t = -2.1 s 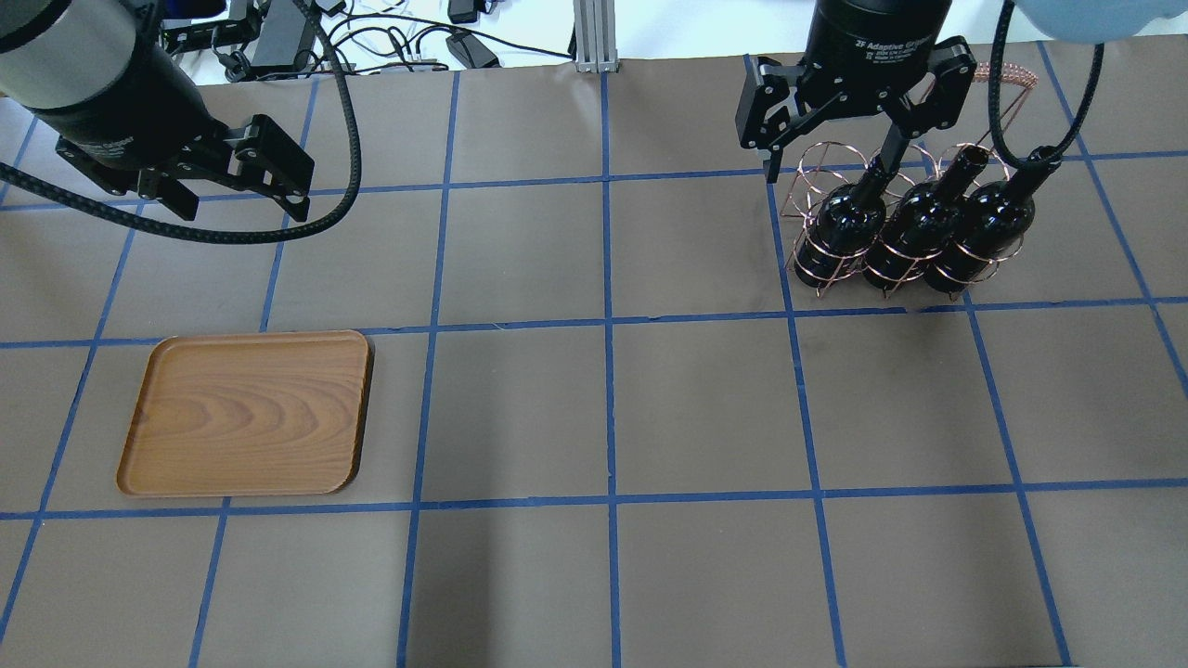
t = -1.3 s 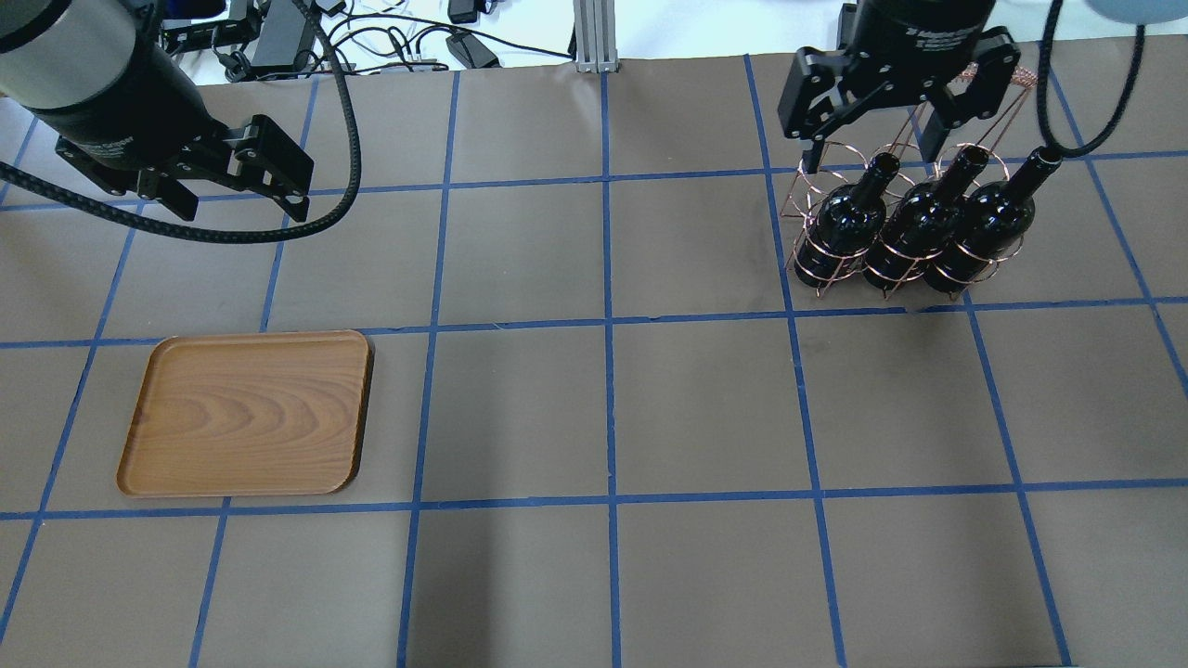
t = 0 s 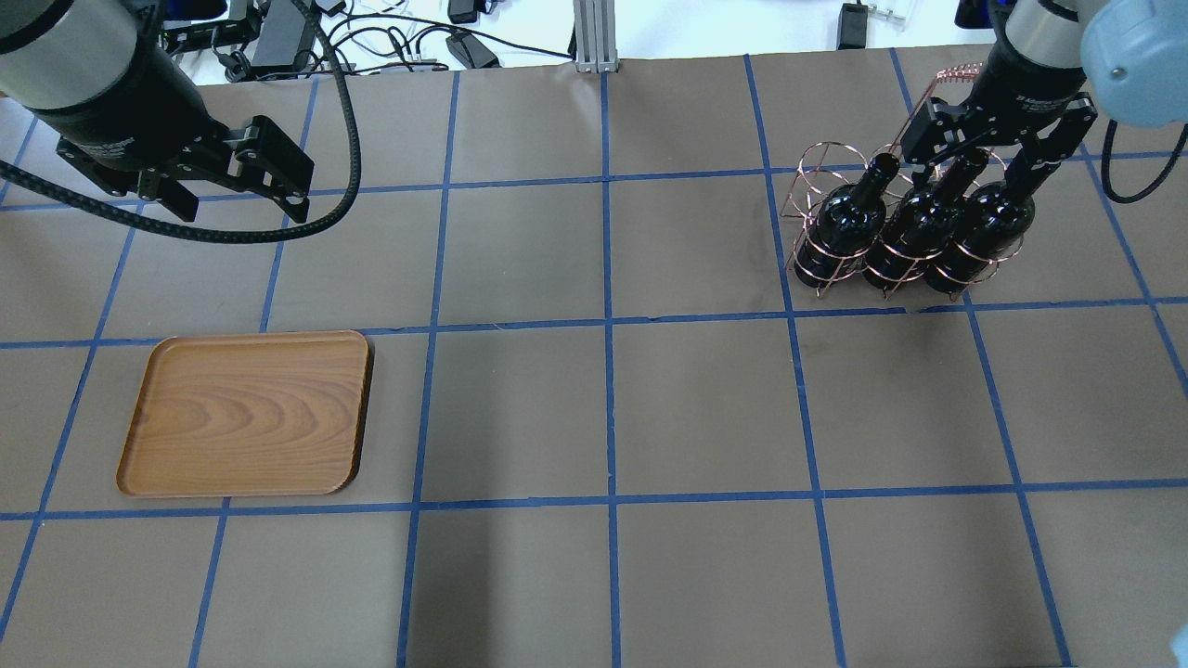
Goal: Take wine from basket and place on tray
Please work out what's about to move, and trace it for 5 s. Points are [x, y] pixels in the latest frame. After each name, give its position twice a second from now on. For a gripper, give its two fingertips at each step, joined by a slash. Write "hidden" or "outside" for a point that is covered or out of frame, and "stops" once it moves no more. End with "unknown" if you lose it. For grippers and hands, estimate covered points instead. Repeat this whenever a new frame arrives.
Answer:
dark wine bottle: [923, 221] [923, 221] [923, 221] [923, 221] [927, 216] [949, 212] [962, 222] [749, 309] [557, 363] [518, 380] [514, 382]
robot's right gripper: [922, 180]/[1009, 178] [926, 185]/[1003, 182] [938, 182]/[984, 180] [940, 180]/[983, 178] [951, 183]/[981, 181] [989, 131]/[1023, 129] [1014, 149]/[1059, 148] [737, 253]/[778, 258] [534, 319]/[566, 328] [491, 341]/[521, 349] [484, 338]/[521, 349]

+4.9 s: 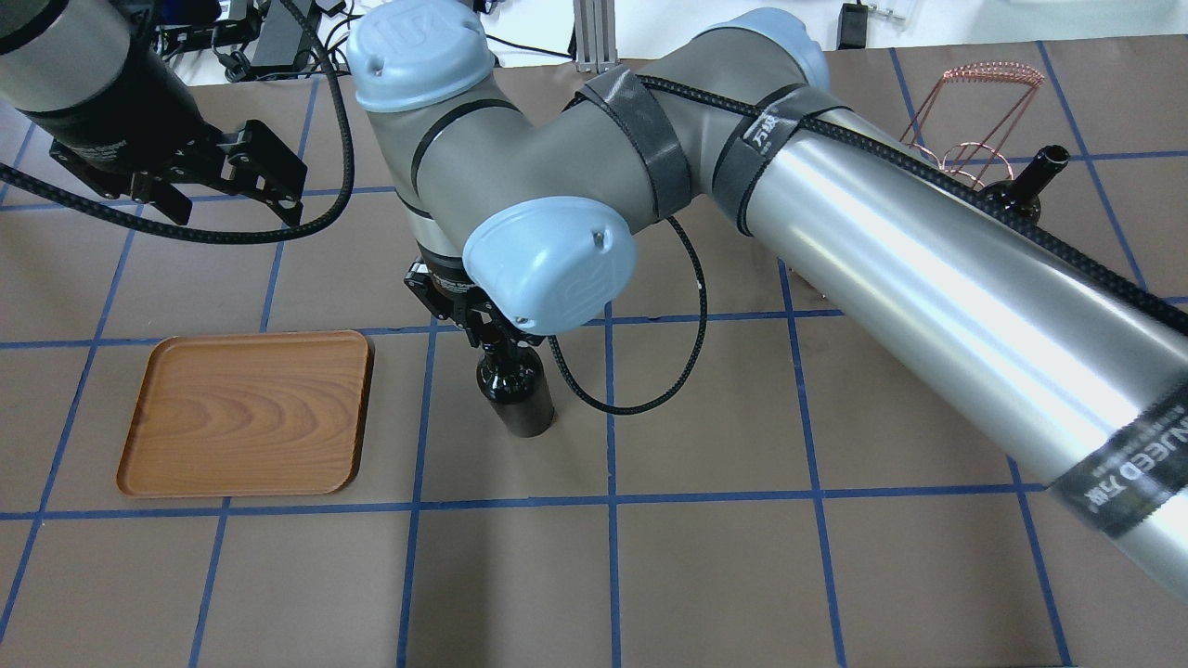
robot's left gripper: [188, 213]/[292, 216] [187, 217]/[292, 219] [188, 223]/[293, 224] [223, 229]/[329, 221] [333, 254]/[437, 252] [410, 282]/[508, 284] [446, 316]/[538, 322] [451, 340]/[539, 347] [461, 347]/[535, 354] [479, 351]/[522, 355] [485, 347]/[515, 349]
robot's right gripper: [485, 340]/[520, 350] [495, 261]/[580, 282] [695, 200]/[796, 198] [822, 192]/[926, 175] stops

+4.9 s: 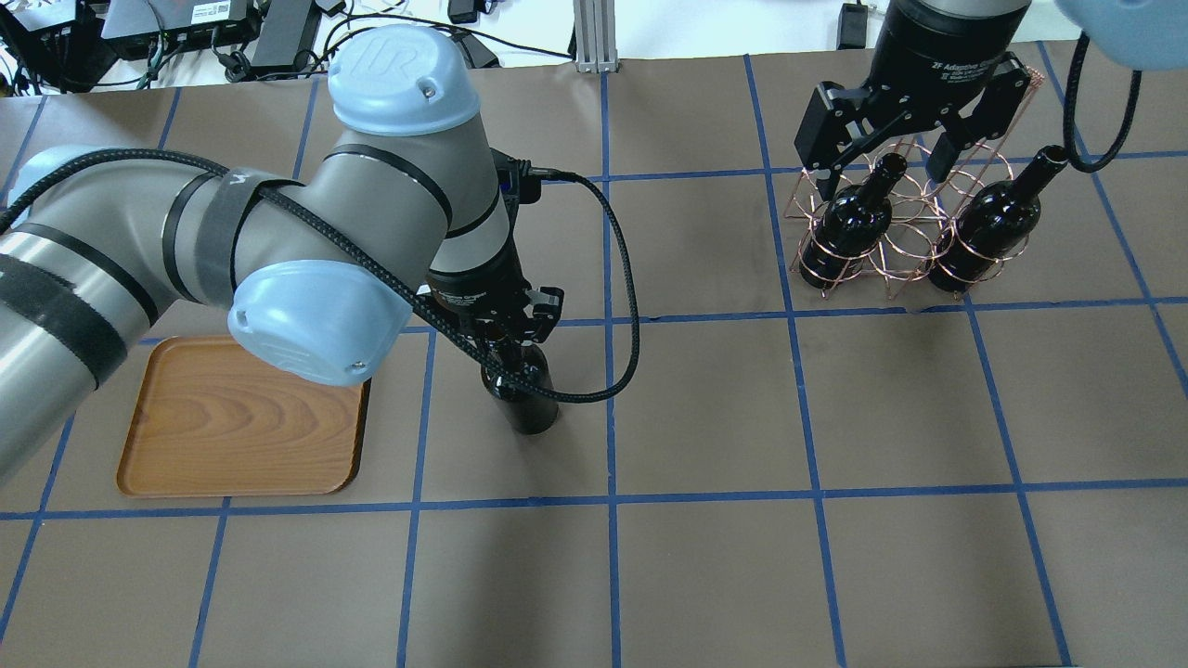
dark wine bottle: [518, 379] [463, 333] [330, 272] [218, 312] [199, 347] [194, 369] [200, 374] stops
robot's left gripper: [486, 349]/[516, 352] [435, 299]/[467, 302] [253, 223]/[286, 225] [127, 255]/[159, 257] [127, 307]/[157, 308] [112, 320]/[141, 320] [114, 322]/[142, 323] [109, 323]/[150, 324] [53, 297]/[141, 295] [99, 229]/[199, 224] [248, 224]/[351, 223]

